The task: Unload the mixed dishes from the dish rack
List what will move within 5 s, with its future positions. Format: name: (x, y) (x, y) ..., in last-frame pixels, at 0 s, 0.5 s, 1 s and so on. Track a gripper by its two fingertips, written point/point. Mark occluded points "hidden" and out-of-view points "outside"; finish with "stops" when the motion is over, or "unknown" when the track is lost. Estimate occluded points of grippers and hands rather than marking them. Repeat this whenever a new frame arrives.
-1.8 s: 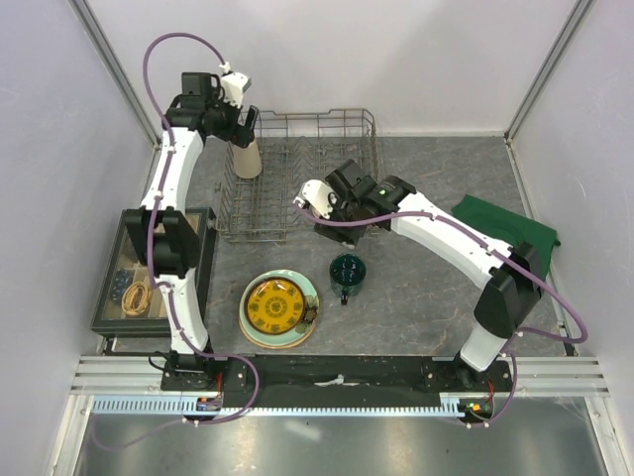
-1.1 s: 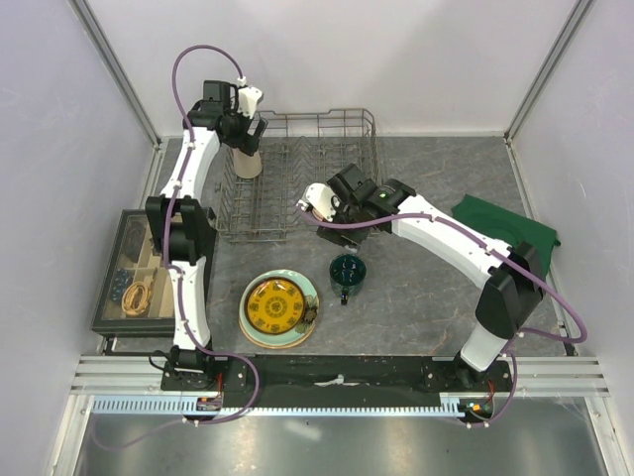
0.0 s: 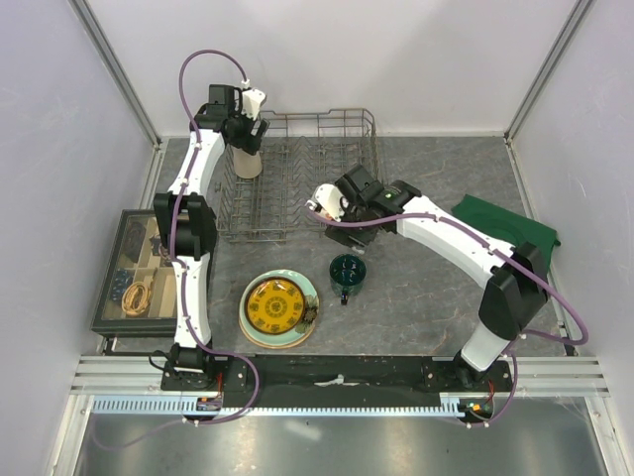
beige cup: (247, 160) (247, 160) (247, 160) (253, 152) (263, 143) (281, 156) (288, 159) (293, 160) (295, 164) (296, 168) (297, 169)
robot's left gripper: (236, 134)/(259, 147) (239, 136)/(257, 146) (240, 136)/(258, 146) (236, 120)/(255, 130) (244, 115)/(263, 124) (262, 135)/(272, 138) (274, 144)/(275, 141) (275, 143)/(273, 139) (274, 147)/(272, 142) (279, 156)/(277, 150) (279, 157)/(277, 152)
robot's right gripper: (353, 248)/(364, 225) (357, 246)/(367, 223) (357, 246)/(368, 223) (358, 245)/(369, 222) (358, 233)/(372, 211) (361, 190)/(382, 173) (339, 176)/(354, 163) (334, 168)/(346, 157) (322, 175)/(333, 164) (313, 176)/(322, 167) (315, 174)/(316, 172)

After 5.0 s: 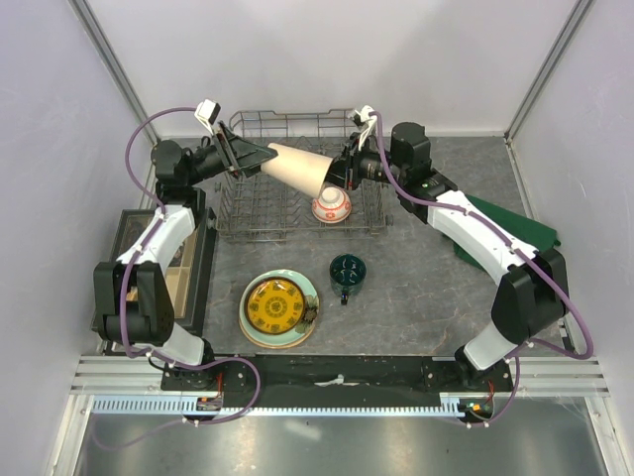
beige cup: (297, 170) (296, 173) (308, 177) (330, 190) (379, 219) (403, 243) (404, 266) (396, 270) stops
robot's left gripper: (279, 158)/(277, 152) (278, 161)/(277, 155) (272, 163)/(272, 155) (257, 156)/(265, 151) (245, 161)/(262, 162) (239, 171)/(259, 176) (235, 174)/(257, 181) stops
robot's right gripper: (315, 174)/(316, 172) (316, 175)/(317, 173) (323, 169)/(324, 168) (353, 185)/(353, 184) (397, 211)/(398, 210) (418, 235)/(419, 234) (417, 257)/(417, 256) (406, 259)/(407, 259) stops

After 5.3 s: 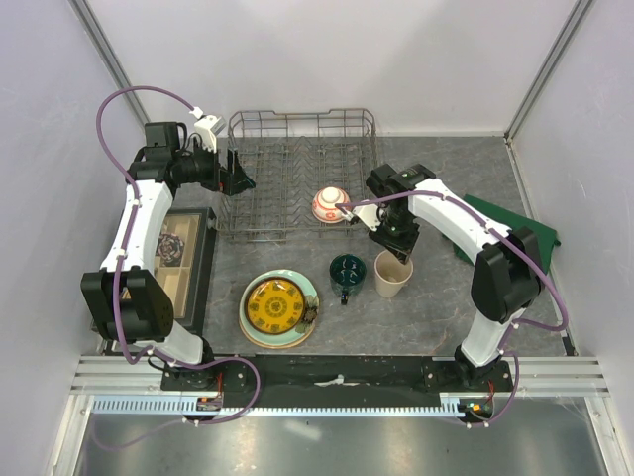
robot's right gripper: (403, 262)/(404, 259) (402, 263)/(406, 255) (391, 245)/(401, 227) (368, 217)/(380, 196) (335, 199)/(349, 181) (326, 201)/(340, 183) (324, 206)/(338, 188) stops

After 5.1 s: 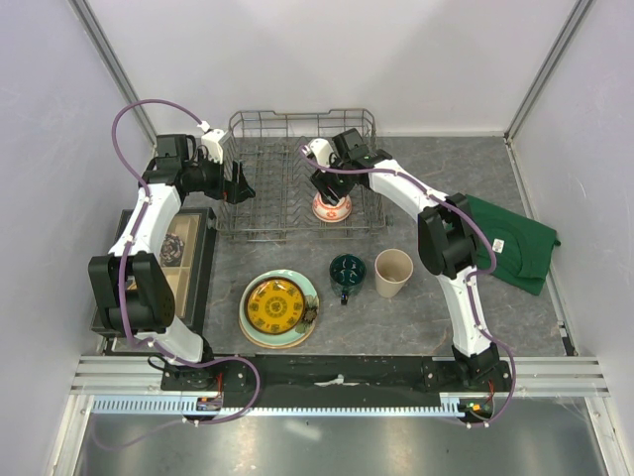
orange and white patterned bowl: (332, 204) (334, 204) (335, 204) (335, 204) (336, 204) (337, 205) (338, 202) (332, 191) (322, 182) (311, 172) (304, 167)
robot's left gripper: (231, 185)/(254, 193) (231, 185)/(254, 193) (231, 185)/(254, 193) (231, 185)/(254, 193) (231, 185)/(254, 193) (234, 185)/(255, 193) (240, 183)/(260, 192) (255, 183)/(269, 189) (271, 179)/(279, 179) (291, 173)/(293, 170) (295, 167)/(294, 165)
robot's right gripper: (325, 201)/(336, 188) (327, 202)/(339, 187) (328, 203)/(341, 187) (329, 202)/(341, 188) (331, 200)/(341, 188) (332, 199)/(342, 188) (335, 199)/(345, 189) (328, 180)/(339, 171) (314, 161)/(327, 155) (309, 154)/(320, 147) (308, 157)/(319, 151)

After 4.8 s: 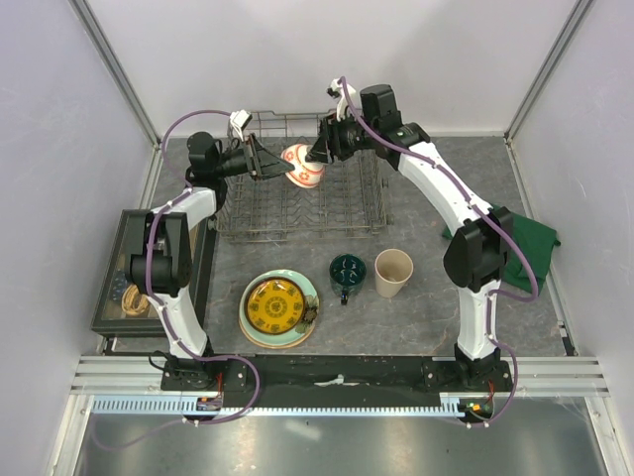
orange and white patterned bowl: (304, 166) (303, 169) (301, 172) (299, 174) (309, 200) (332, 265) hidden hidden (364, 310) (370, 312) (372, 313)
robot's left gripper: (294, 169)/(294, 167) (295, 168)/(295, 168) (297, 171)/(297, 171) (296, 176)/(296, 176) (308, 209)/(308, 209) (328, 283)/(328, 283) (337, 313)/(337, 313) (345, 327)/(345, 327) (352, 333)/(352, 333) (359, 334)/(359, 334) (360, 333)/(360, 333)
robot's right gripper: (308, 158)/(319, 152) (308, 162)/(319, 157) (307, 164)/(313, 160) (313, 150)/(327, 139) (344, 128)/(364, 116) (363, 139)/(384, 128) (371, 147)/(393, 136) (372, 155)/(393, 143) (371, 156)/(392, 145) stops

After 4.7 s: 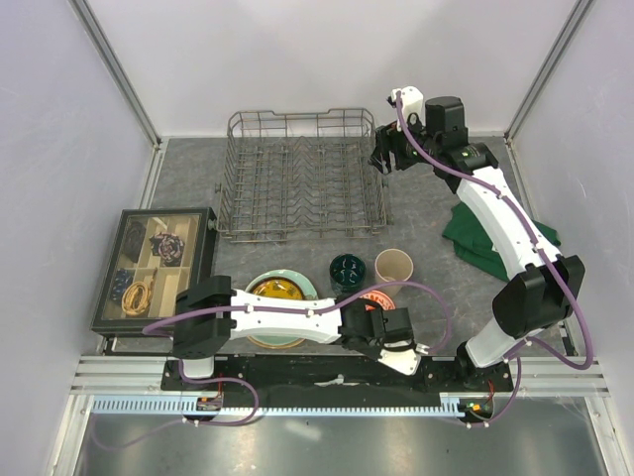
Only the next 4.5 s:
robot's left gripper: (360, 333)/(360, 333) (359, 332)/(359, 332) (359, 332)/(359, 332) (360, 332)/(359, 334) (367, 328)/(361, 342) (377, 312)/(365, 341) (338, 216)/(348, 252) (242, 156)/(274, 176) (192, 135)/(226, 140) (191, 130)/(226, 134)
robot's right gripper: (370, 160)/(390, 149) (370, 160)/(391, 149) (370, 160)/(390, 149) (370, 161)/(391, 150) (370, 164)/(390, 153) (372, 164)/(393, 153) (376, 161)/(404, 149) (395, 144)/(428, 135) (425, 117)/(463, 113) (436, 105)/(476, 103)

